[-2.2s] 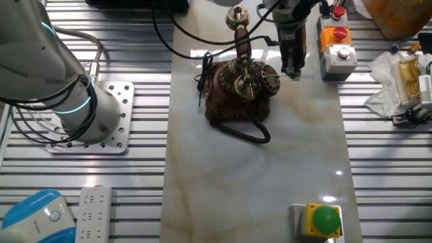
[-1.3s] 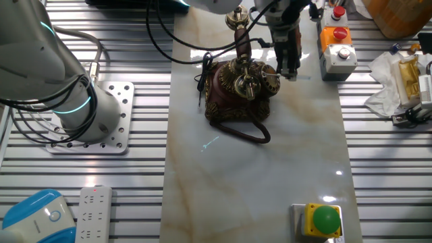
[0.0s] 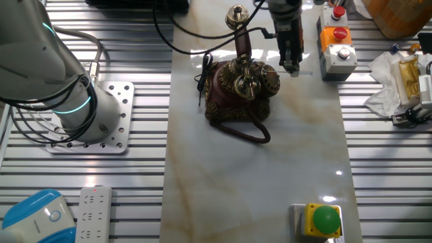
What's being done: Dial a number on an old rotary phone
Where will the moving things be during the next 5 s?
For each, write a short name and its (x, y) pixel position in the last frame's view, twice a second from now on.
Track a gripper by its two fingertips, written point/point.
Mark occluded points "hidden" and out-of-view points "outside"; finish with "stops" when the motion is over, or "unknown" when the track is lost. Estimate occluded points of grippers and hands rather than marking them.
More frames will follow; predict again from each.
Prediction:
thin dialing stick with clear handle: (289, 72) (290, 70) (291, 73) (291, 76) (294, 72) (297, 67) (300, 62) stops
gripper: (296, 71)/(296, 73) (297, 70)/(296, 72) (303, 67)/(303, 69) (300, 76)/(300, 78) (298, 77)/(298, 80) (299, 74)/(298, 76) (308, 61)/(307, 63) stops

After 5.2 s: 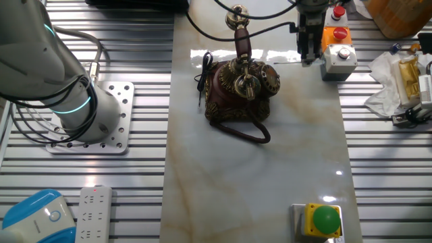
thin dialing stick with clear handle: (300, 63) (299, 66) (298, 70) (295, 72) stops
gripper: (306, 62)/(306, 64) (306, 65)/(306, 68) (305, 70)/(306, 72) (302, 71)/(302, 74) stops

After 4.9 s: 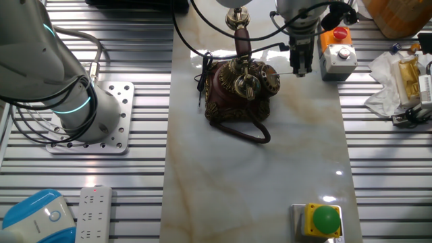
thin dialing stick with clear handle: (294, 73) (288, 72) (289, 71) (290, 72) (288, 73) (286, 72) stops
gripper: (300, 72)/(301, 74) (296, 71)/(296, 73) (295, 71)/(296, 73) (297, 71)/(297, 73) (295, 72)/(295, 74) (292, 71)/(293, 74) stops

